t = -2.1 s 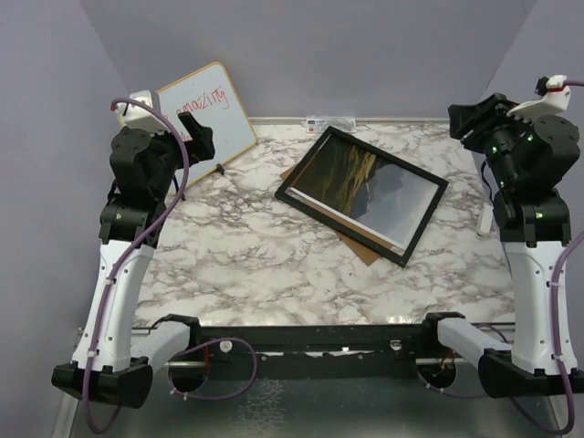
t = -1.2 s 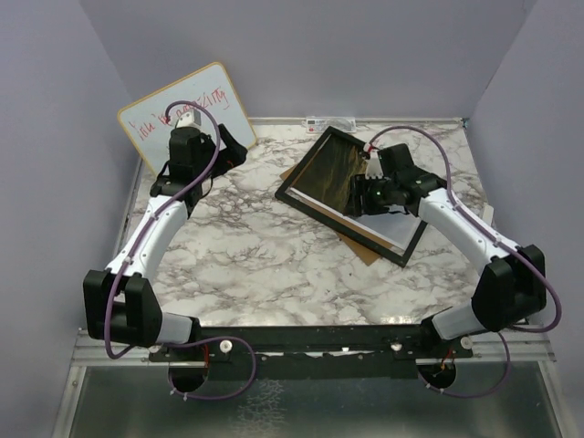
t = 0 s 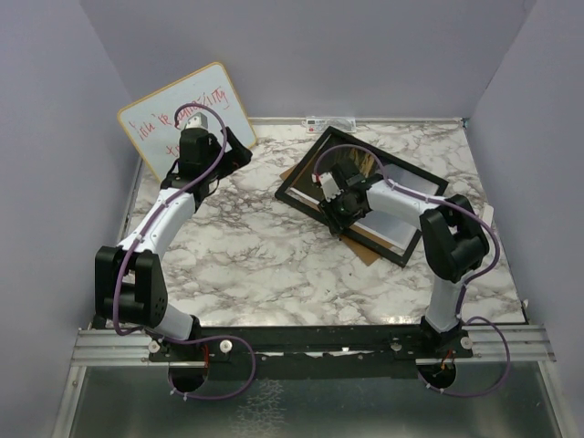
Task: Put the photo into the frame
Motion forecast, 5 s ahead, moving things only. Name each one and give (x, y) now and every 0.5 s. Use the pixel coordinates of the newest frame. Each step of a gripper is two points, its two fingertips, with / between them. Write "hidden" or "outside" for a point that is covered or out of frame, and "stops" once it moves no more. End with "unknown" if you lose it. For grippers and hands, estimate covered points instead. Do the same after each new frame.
wooden picture frame with black front: (362, 192) (362, 193) (358, 198) (359, 203) (360, 204) (360, 203) (362, 201) (363, 175) (332, 149) (282, 154) (280, 167)
robot's left gripper: (226, 166)/(251, 153) (233, 174)/(256, 160) (279, 197)/(297, 183) (298, 208)/(313, 194) (310, 199)/(313, 195) (311, 195)/(314, 191) (309, 193)/(319, 180) (284, 151)/(301, 132) (234, 127)/(253, 110) (230, 185)/(252, 168) (227, 214)/(250, 198)
robot's right gripper: (332, 233)/(341, 226) (333, 227)/(336, 223) (327, 223)/(331, 220) (325, 229)/(329, 227) (321, 230)/(329, 226) (322, 233)/(336, 226) (328, 225)/(335, 221) (324, 195)/(332, 192) (294, 157)/(303, 155) (254, 168)/(260, 168) (254, 173)/(257, 175)

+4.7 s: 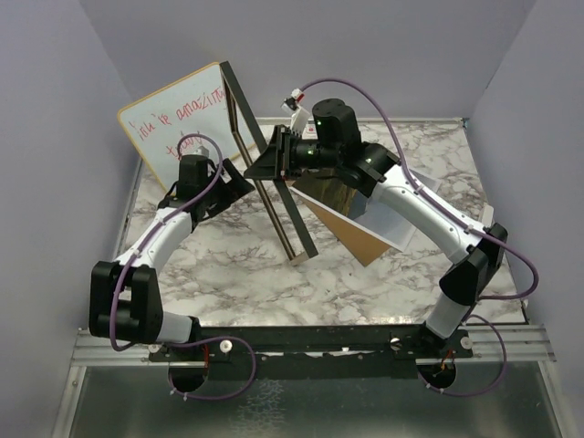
wooden picture frame with black front: (267, 164) (289, 169) (308, 187) (320, 202) (305, 214) (299, 224) (300, 228) (292, 231) (278, 234) (269, 238) (267, 238)
robot's left gripper: (231, 203)/(253, 187) (226, 217)/(250, 202) (230, 219)/(253, 203) (242, 212)/(263, 198) (239, 210)/(261, 197) (233, 209)/(257, 199) (233, 206)/(256, 198) (240, 207)/(254, 202) (226, 220)/(240, 214) (208, 228)/(227, 220) (205, 220)/(227, 209)
robot's right gripper: (247, 175)/(252, 176) (270, 165)/(272, 168) (323, 158)/(324, 163) (333, 177)/(333, 182) (327, 208)/(330, 216) (333, 224)/(345, 234) (351, 221)/(367, 229) (344, 226)/(352, 230) (329, 228)/(336, 230) (313, 226)/(324, 227) (353, 179)/(372, 183)

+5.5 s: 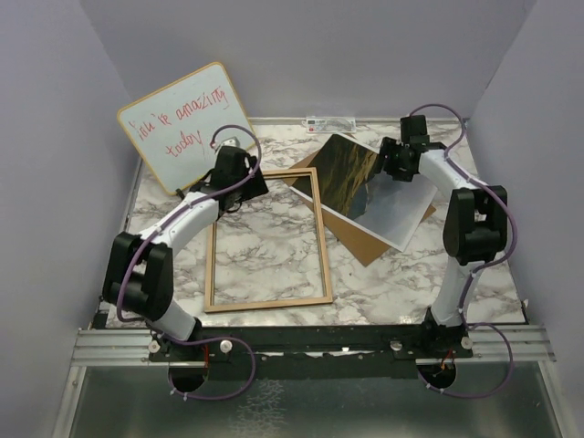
wooden picture frame with black front: (267, 238) (267, 238) (266, 238) (258, 238) (258, 238) (260, 240) (262, 242) (264, 243) (262, 244) (257, 245) (252, 246)
landscape photo: (366, 188) (366, 188) (366, 188) (366, 188) (366, 188) (370, 188) (376, 188) (380, 188) stops
robot's left gripper: (240, 194)/(264, 186) (238, 217)/(260, 211) (214, 226)/(236, 219) (206, 227)/(228, 220) (250, 194)/(273, 186) (272, 189)/(294, 181) (296, 194)/(315, 189) (306, 200)/(324, 195) (297, 202)/(322, 201) (289, 202)/(306, 202) (281, 205)/(299, 205)
robot's right gripper: (375, 172)/(394, 178) (382, 200)/(401, 205) (387, 209)/(405, 215) (397, 213)/(414, 221) (397, 210)/(414, 218) (385, 203)/(401, 210) (383, 204)/(399, 210) (365, 209)/(378, 214) (361, 210)/(373, 214) (365, 217)/(376, 221) (368, 220)/(379, 225)

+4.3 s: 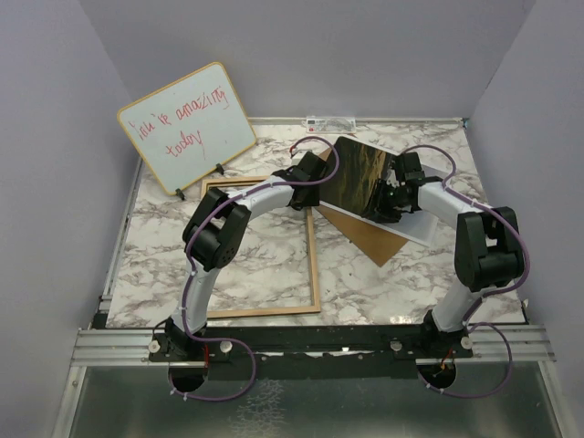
wooden picture frame with black front: (258, 245) (254, 246) (250, 247) (246, 247) (245, 247) (237, 247) stops
robot's left gripper: (291, 202)/(309, 202) (282, 205)/(299, 205) (283, 191)/(306, 190) (303, 187)/(326, 184) (299, 195)/(325, 191) (298, 201)/(323, 194) (305, 204)/(324, 195) (307, 204)/(320, 194) (313, 202)/(321, 192) (317, 196)/(320, 193) (314, 191)/(314, 191)

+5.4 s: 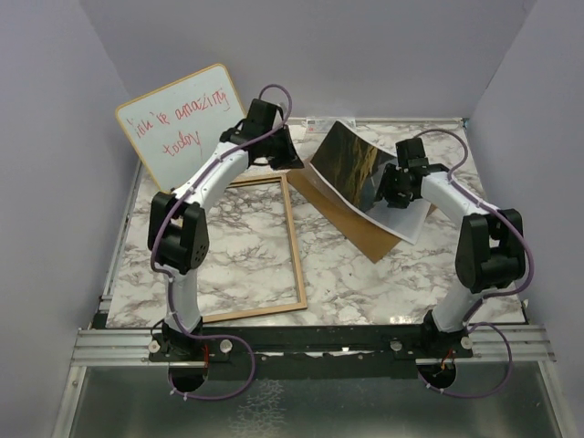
clear plastic pane: (352, 174) (319, 160) (271, 152) (258, 148) (258, 148) (260, 149) (273, 156) (287, 187) (278, 223) (276, 234) (276, 235)
robot's left gripper: (302, 165)/(302, 165) (272, 128)/(272, 128) (233, 84)/(234, 84) (230, 69)/(230, 69) (228, 70)/(228, 70) (228, 72)/(228, 72) (226, 80)/(250, 62) (222, 60)/(253, 50) (219, 153)/(248, 138) (213, 213)/(241, 198) (211, 250)/(237, 232)
robot's right gripper: (376, 200)/(388, 205) (375, 193)/(388, 198) (352, 173)/(368, 175) (297, 166)/(317, 154) (251, 149)/(277, 133) (264, 150)/(270, 146) (278, 145)/(278, 145) (291, 134)/(291, 134) (299, 159)/(316, 152) (311, 183)/(333, 180) (312, 192)/(332, 193)

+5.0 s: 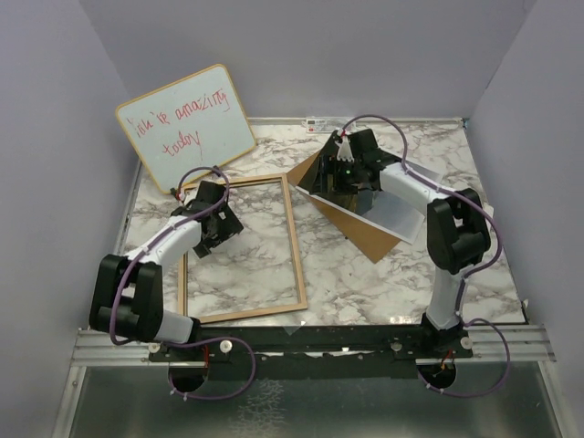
clear plastic pane: (276, 235) (276, 235) (277, 232) (278, 225) (281, 198) (284, 176) (287, 165) (291, 157) (301, 158) (312, 164) (328, 166)
robot's left gripper: (211, 250)/(237, 232) (223, 247)/(242, 226) (231, 244)/(240, 230) (240, 225)/(240, 225) (238, 177)/(238, 177) (240, 143)/(240, 143) (238, 128)/(238, 128) (238, 125)/(237, 117) (212, 161)/(226, 139) (181, 223)/(205, 204) (172, 240)/(194, 226)
robot's right gripper: (312, 192)/(331, 194) (310, 193)/(328, 196) (308, 196)/(325, 201) (310, 196)/(325, 203) (323, 166)/(340, 178) (322, 164)/(330, 175) (327, 156)/(325, 160) (329, 155)/(329, 155) (340, 147)/(340, 147) (349, 151)/(349, 151) (348, 157)/(348, 157)

